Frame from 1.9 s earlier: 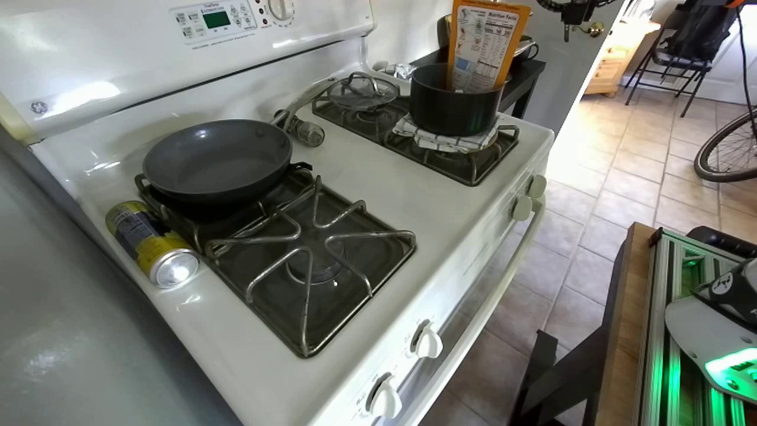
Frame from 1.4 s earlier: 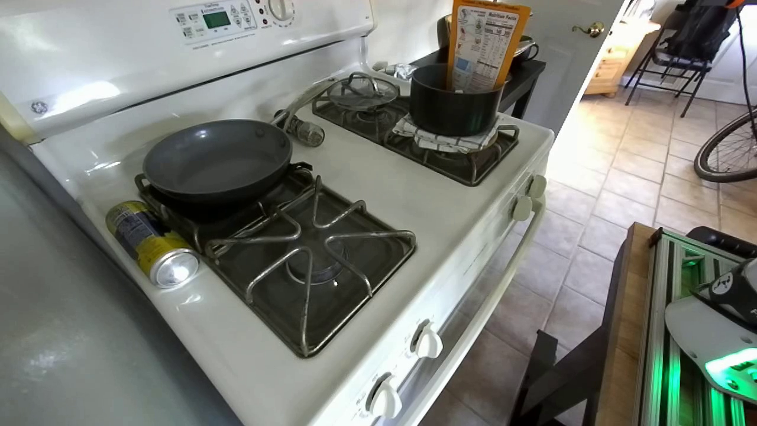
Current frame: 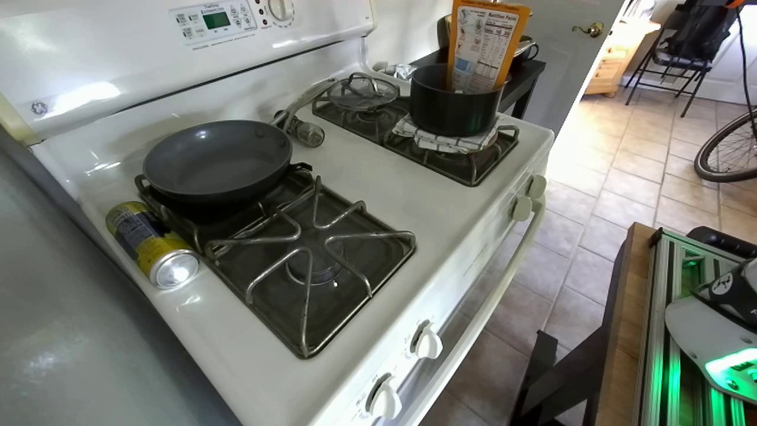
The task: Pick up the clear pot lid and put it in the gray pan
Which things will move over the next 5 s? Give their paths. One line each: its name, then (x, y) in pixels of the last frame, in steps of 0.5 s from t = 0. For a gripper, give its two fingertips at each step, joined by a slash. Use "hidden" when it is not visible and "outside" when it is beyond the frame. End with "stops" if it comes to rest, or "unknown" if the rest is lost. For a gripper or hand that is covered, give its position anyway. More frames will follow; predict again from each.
gripper: outside outside (407, 1)/(378, 10) (402, 12)/(375, 24) (389, 63)/(366, 73) (378, 63)/(355, 72) (376, 72)/(356, 83) (377, 81)/(366, 89) (369, 87)/(364, 91) stops

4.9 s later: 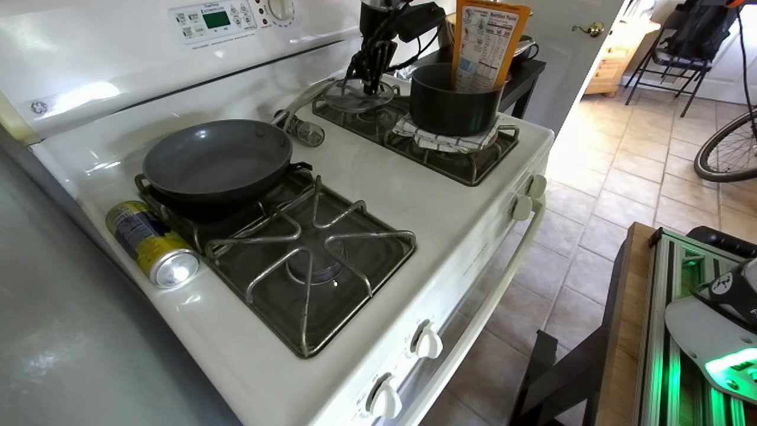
clear glass pot lid: (358, 95) (352, 62) (350, 30) (316, 54) (306, 82) (285, 110) (238, 149) (213, 145) (218, 146) (222, 148) (224, 157)
gripper: (373, 91)/(370, 93) (369, 59)/(366, 61) (369, 26)/(365, 28) (338, 31)/(335, 34) (338, 64)/(336, 68) (317, 106)/(315, 111) (260, 124)/(257, 129) (241, 128)/(238, 133) (242, 135)/(239, 140) (246, 134)/(244, 138) (249, 146)/(246, 150)

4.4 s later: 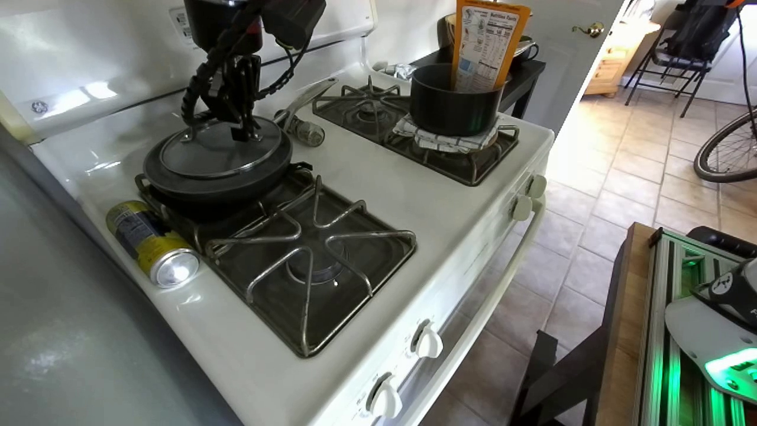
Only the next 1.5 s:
clear glass pot lid: (221, 147) (224, 156) (225, 165) (225, 168)
gripper: (246, 133)/(244, 138) (249, 143)/(246, 148) (246, 151)/(243, 156) (245, 132)/(231, 153)

